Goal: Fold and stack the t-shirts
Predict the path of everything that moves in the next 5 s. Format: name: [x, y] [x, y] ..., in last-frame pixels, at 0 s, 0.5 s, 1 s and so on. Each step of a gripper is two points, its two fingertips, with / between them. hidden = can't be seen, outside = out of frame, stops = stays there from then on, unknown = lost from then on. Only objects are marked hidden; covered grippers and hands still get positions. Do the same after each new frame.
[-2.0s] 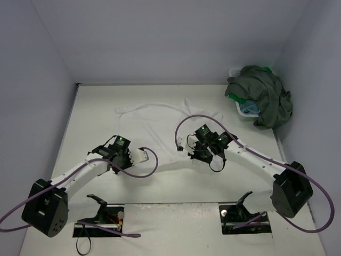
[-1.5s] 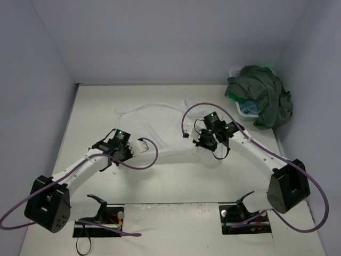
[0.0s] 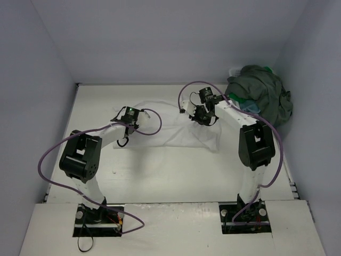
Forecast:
white t-shirt: [168, 126] [168, 123] [167, 120] [167, 119] [167, 119] [167, 119] [167, 119] [167, 122] [169, 129] [174, 135] [175, 136]
robot's left gripper: [121, 131]/[121, 131] [120, 128]/[120, 128] [119, 121]/[119, 121] [115, 119]/[120, 122] [115, 119]/[119, 123] [113, 119]/[117, 123] [115, 125]/[119, 129] [116, 126]/[120, 130] [115, 134]/[119, 139] [110, 139]/[115, 144] [114, 126]/[119, 130]
robot's right gripper: [200, 125]/[200, 124] [198, 119]/[198, 119] [197, 119]/[197, 119] [197, 122]/[199, 117] [202, 113]/[206, 108] [197, 118]/[197, 118] [196, 129]/[196, 129] [196, 135]/[196, 135] [202, 145]/[202, 145] [206, 156]/[207, 153] [202, 119]/[206, 114]

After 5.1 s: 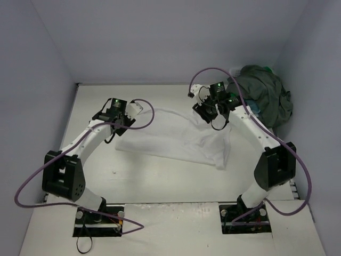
robot's right gripper: [203, 118]/[207, 114] [196, 118]/[200, 114] [192, 122]/[195, 118] [192, 121]/[196, 117] [194, 119]/[198, 116] [198, 119]/[199, 119] [202, 118]/[204, 116] [205, 114]/[205, 114] stops

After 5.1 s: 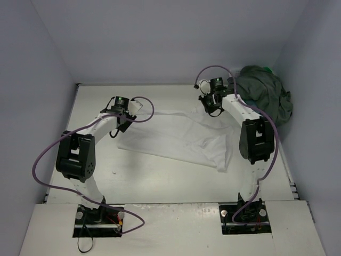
robot's left gripper: [117, 124]/[122, 128] [120, 128]/[124, 131] [126, 112]/[130, 115] [129, 111]/[134, 115] [132, 113]/[133, 114] [131, 113]/[131, 113] [130, 109]/[130, 109] [130, 111]/[130, 111] stops
robot's right gripper: [206, 112]/[206, 112] [212, 109]/[212, 109] [212, 116]/[212, 116] [212, 115]/[212, 115] [211, 116]/[211, 116] [211, 116]/[211, 116] [211, 116]/[212, 116] [206, 110]/[209, 109] [203, 116]/[206, 114] [205, 115]/[205, 115] [208, 107]/[208, 107]

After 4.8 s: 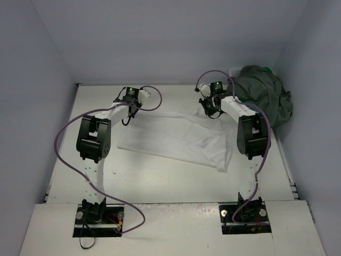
robot's left gripper: [129, 113]/[129, 113] [129, 112]/[129, 112] [127, 115]/[127, 115] [125, 118]/[125, 118] [122, 121]/[122, 121] [121, 125]/[121, 125] [121, 131]/[121, 131] [122, 134]/[122, 134] [125, 141]/[127, 142] [125, 134]/[127, 135] [127, 132]/[129, 134]
robot's right gripper: [206, 114]/[206, 114] [210, 100]/[210, 100] [213, 108]/[213, 108] [213, 117]/[213, 117] [208, 128]/[208, 128] [210, 135]/[210, 135] [212, 145]/[212, 145] [212, 153]/[212, 153] [209, 161]/[212, 153] [211, 141]/[215, 134] [211, 149]/[211, 149]

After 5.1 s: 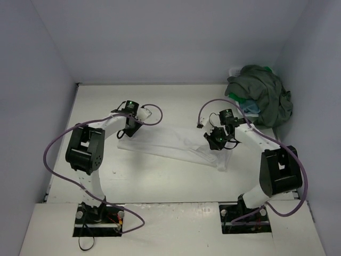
white t-shirt: [176, 143] [175, 142] [165, 136] [162, 130] [161, 132] [161, 129] [161, 127] [161, 127] [161, 127] [174, 138] [180, 139]
robot's left gripper: [128, 133]/[130, 135] [128, 131]/[130, 133] [124, 148]/[126, 150] [137, 166]/[138, 168] [141, 153]/[143, 155] [131, 142]/[131, 143] [124, 136]/[124, 136] [126, 140]/[126, 140] [125, 144]/[125, 144] [130, 149]/[130, 149] [134, 151]/[134, 151]
robot's right gripper: [210, 150]/[210, 150] [208, 153]/[208, 153] [199, 127]/[199, 127] [192, 107]/[192, 107] [193, 113]/[198, 109] [181, 123]/[181, 123] [167, 135]/[167, 135] [161, 138]/[161, 138] [162, 140]/[162, 140] [182, 148]/[182, 148] [197, 142]/[198, 142]

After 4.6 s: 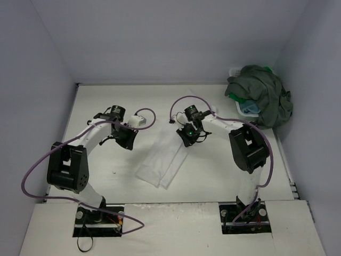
white t-shirt: [176, 139] [181, 138] [185, 138] [182, 137] [175, 137] [177, 144] stops
robot's left gripper: [132, 150]/[132, 150] [134, 151]/[134, 151] [134, 149]/[134, 149] [133, 148]/[133, 148] [132, 146]/[132, 146] [130, 145]/[132, 147] [122, 143]/[124, 145] [94, 130]/[99, 132] [81, 134]/[90, 135] [82, 134]/[91, 136] [85, 134]/[94, 136]
robot's right gripper: [186, 147]/[186, 147] [197, 139]/[198, 139] [202, 105]/[202, 105] [196, 113]/[196, 113] [177, 109]/[177, 109] [190, 107]/[196, 103] [178, 162]/[180, 154] [187, 183]/[187, 173] [181, 196]/[179, 182] [176, 198]/[173, 185] [168, 194]/[166, 185]

